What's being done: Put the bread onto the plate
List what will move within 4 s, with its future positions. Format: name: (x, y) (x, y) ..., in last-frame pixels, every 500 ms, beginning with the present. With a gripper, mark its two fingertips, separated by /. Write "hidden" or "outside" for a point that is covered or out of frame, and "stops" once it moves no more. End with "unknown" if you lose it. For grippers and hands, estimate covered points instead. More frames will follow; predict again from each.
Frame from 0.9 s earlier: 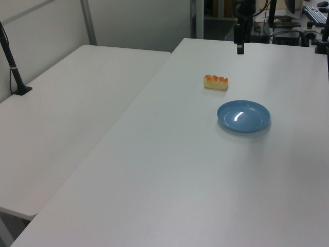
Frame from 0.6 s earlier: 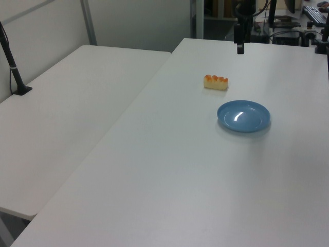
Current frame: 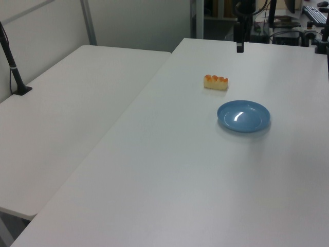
golden bread roll: (216, 82) (216, 82) (216, 82) (215, 81) (218, 80) (233, 91) (245, 107) (248, 117) (248, 117)
gripper: (247, 42)/(240, 53) (228, 47)/(220, 57) (221, 63)/(214, 75) (219, 76)/(213, 87) (217, 69)/(214, 74) (235, 79)/(233, 85) (244, 100)/(242, 109) (241, 90)/(238, 103) unknown

